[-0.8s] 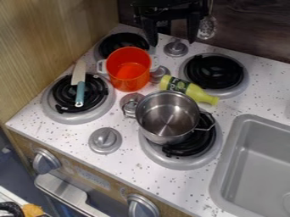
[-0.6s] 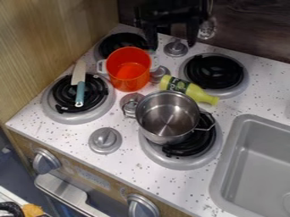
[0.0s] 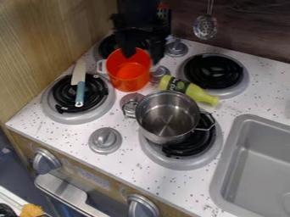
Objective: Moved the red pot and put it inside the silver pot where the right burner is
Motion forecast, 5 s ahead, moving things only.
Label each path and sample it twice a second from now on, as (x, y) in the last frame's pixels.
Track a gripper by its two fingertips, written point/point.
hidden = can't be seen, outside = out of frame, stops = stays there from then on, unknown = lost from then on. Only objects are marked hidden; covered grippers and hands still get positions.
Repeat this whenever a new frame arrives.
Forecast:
red pot with gray handles: (129, 69) (129, 69) (129, 69) (128, 69) (126, 66) (125, 66) (125, 58) (145, 71) (153, 82) (158, 93) (163, 104)
black robot gripper: (128, 58)/(156, 64) (124, 61)/(139, 75) (126, 68)/(139, 86) (126, 74)/(137, 89) (129, 84)/(133, 90) (130, 80)/(134, 85) (135, 70)/(140, 74) (162, 87)/(167, 91) (170, 99)/(175, 103) (175, 110)/(179, 114) (179, 120)/(183, 125)

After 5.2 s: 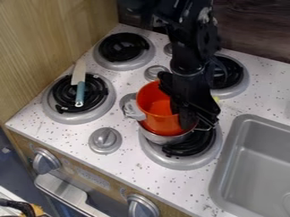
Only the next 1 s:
red pot with gray handles: (164, 108) (167, 112) (167, 113)
black robot gripper: (180, 125)/(185, 129) (174, 123)/(189, 133) (166, 113)/(196, 129)

